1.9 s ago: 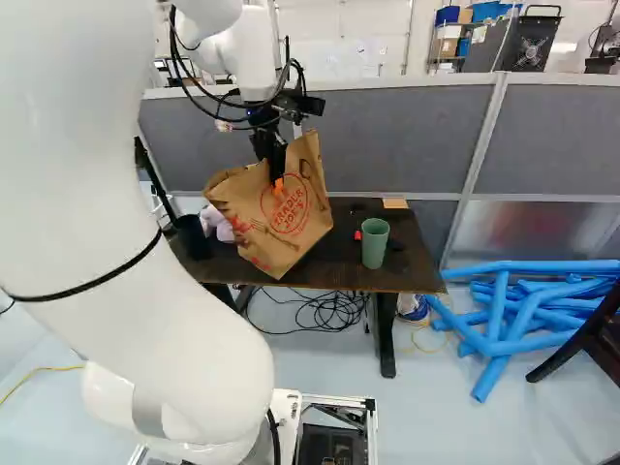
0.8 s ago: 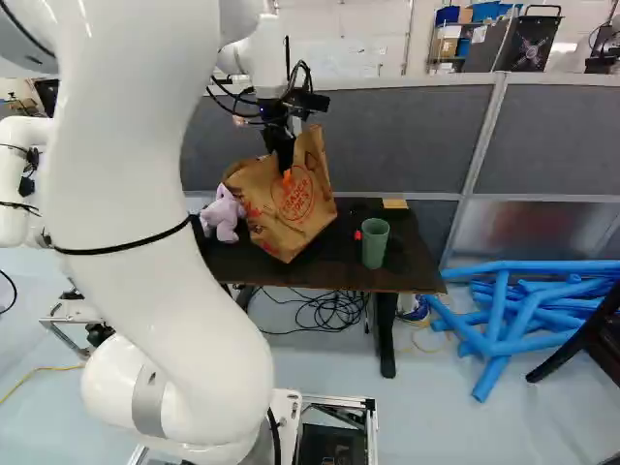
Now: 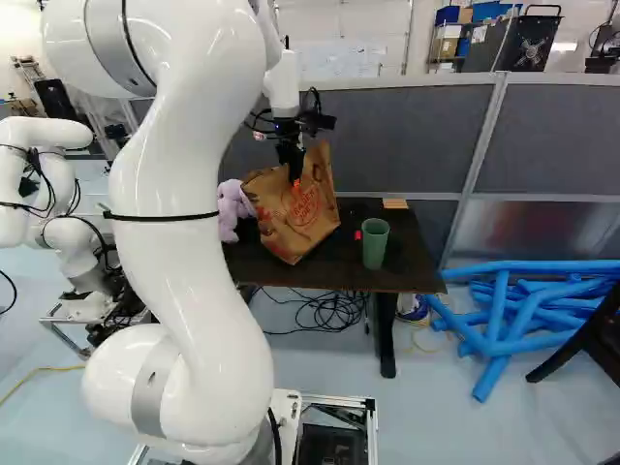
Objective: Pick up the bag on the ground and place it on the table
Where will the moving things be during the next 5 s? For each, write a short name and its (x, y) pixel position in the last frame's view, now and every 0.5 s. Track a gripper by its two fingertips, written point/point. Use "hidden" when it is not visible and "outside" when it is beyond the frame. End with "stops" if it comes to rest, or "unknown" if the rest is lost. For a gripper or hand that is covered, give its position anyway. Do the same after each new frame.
brown paper bag: (294, 202) (295, 204) (294, 206) (294, 206) (294, 206) (294, 206) (294, 206) (294, 206) (297, 202) (301, 195) (304, 188)
black gripper with orange fingertips: (294, 192)/(297, 193) (296, 193)/(299, 194) (286, 186)/(309, 195) (279, 180)/(313, 191) (278, 173)/(312, 183) (274, 167)/(307, 175) (269, 160)/(303, 166) stops

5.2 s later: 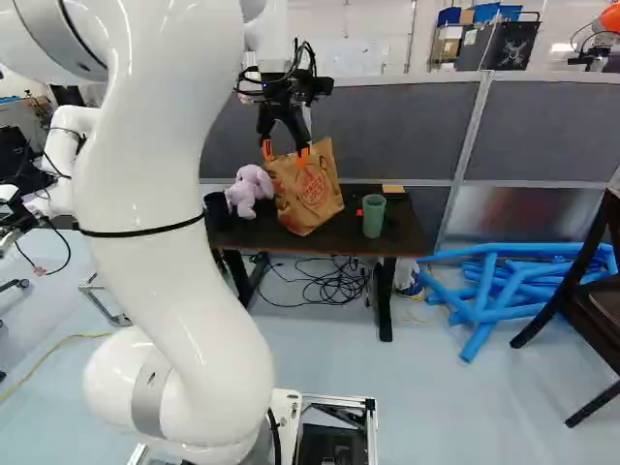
black gripper with orange fingertips: (268, 159)/(302, 164) (268, 159)/(302, 164) (269, 159)/(303, 164) (269, 160)/(304, 167) (270, 164)/(306, 172) (271, 170)/(310, 180) (274, 177)/(313, 188) (277, 183)/(316, 196) (280, 190)/(318, 202) (282, 197)/(319, 207) (282, 204)/(318, 214)

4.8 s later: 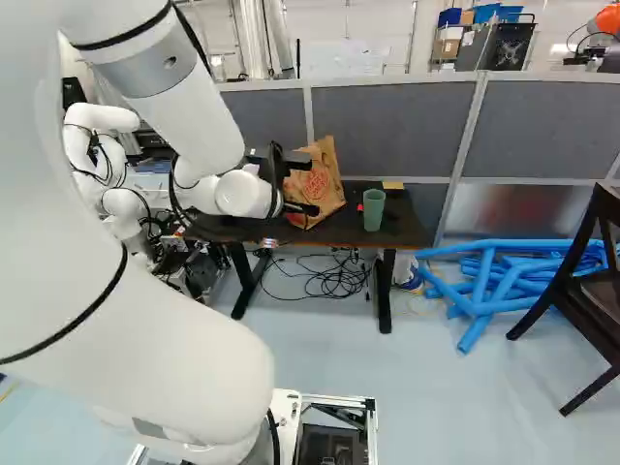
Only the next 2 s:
black gripper with orange fingertips: (282, 201)/(319, 211) (281, 207)/(317, 217) (280, 212)/(316, 220) stops

